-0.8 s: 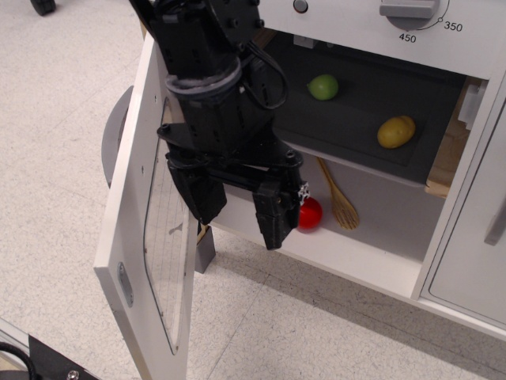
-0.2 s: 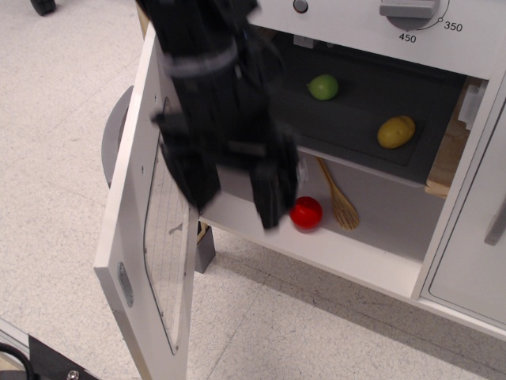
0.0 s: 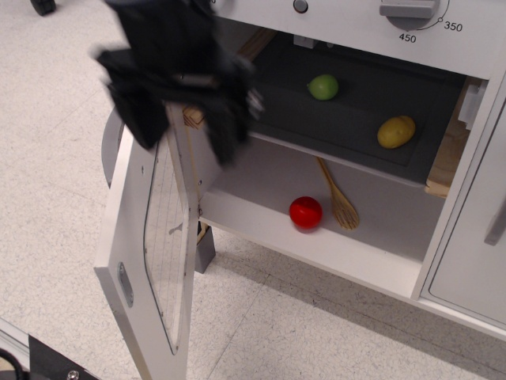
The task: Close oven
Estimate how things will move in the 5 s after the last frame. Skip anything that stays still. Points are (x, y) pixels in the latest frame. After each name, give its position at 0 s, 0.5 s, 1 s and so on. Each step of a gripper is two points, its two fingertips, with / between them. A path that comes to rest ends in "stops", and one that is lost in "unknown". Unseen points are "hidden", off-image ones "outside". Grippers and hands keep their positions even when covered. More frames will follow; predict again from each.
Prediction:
white oven door with window and gray handle: (154, 230) (158, 230) (178, 230) (198, 230) (250, 206) (277, 191) (281, 188) (282, 187) (285, 184) (302, 165) (310, 154)
black robot gripper: (149, 148)/(226, 165) (79, 123)/(157, 129) (122, 146)/(199, 142) (165, 169)/(241, 156) (249, 154)/(321, 136) (298, 153)/(378, 140) (284, 199)/(370, 200) (279, 235)/(356, 244) (312, 233)/(382, 241) (336, 203)/(400, 209) (346, 197)/(409, 202)

